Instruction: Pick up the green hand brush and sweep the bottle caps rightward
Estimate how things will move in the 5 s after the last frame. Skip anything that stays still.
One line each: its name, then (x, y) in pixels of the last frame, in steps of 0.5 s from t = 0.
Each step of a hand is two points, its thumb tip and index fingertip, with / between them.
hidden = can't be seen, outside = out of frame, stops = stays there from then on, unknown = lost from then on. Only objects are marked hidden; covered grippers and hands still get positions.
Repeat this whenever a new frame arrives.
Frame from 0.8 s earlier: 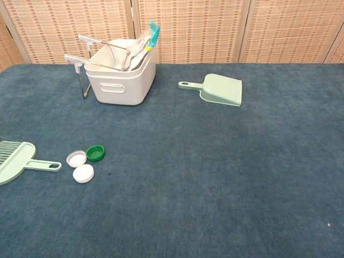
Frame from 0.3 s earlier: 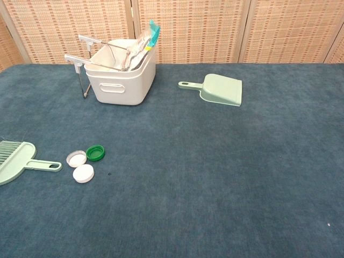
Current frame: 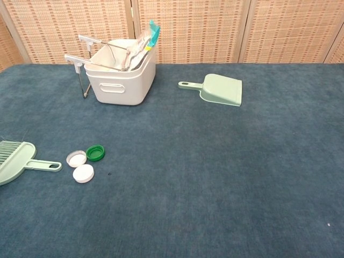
light green hand brush: (11, 162) (11, 162) (11, 162) (8, 164) (5, 164) (9, 158) (38, 143) (58, 138) (66, 141) (69, 142) (82, 146)
solid white bottle cap: (83, 174) (83, 174) (83, 174) (83, 174) (83, 174) (83, 174) (83, 174) (83, 174) (83, 174) (83, 174) (91, 175)
five-fingered robot hand: outside (21, 167)/(41, 139) (44, 176)/(62, 151) (43, 174)/(55, 157) (42, 171)/(48, 160) (43, 156)/(47, 143) (51, 118)/(55, 111) (60, 105)/(65, 101) (66, 108)/(71, 106) (70, 109)/(75, 108) (87, 114)/(92, 113)

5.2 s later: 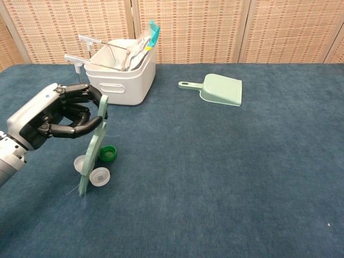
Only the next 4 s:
light green hand brush: (93, 149) (120, 140) (82, 137) (99, 152) (139, 154) (88, 133) (47, 159) (53, 162) (53, 162)
green bottle cap: (107, 154) (126, 154) (126, 154) (126, 154) (148, 154) stops
translucent white bottle cap: (84, 164) (103, 169) (103, 169) (105, 169) (144, 170) stops
solid white bottle cap: (99, 177) (118, 178) (118, 178) (119, 178) (137, 187) stops
five-fingered robot hand: (101, 118)/(106, 117) (127, 105)/(133, 103) (89, 104)/(95, 103) (110, 121)/(115, 120) (156, 125)/(161, 121) (110, 119)/(113, 109) (79, 159)/(84, 148) (78, 157)/(100, 106) outside

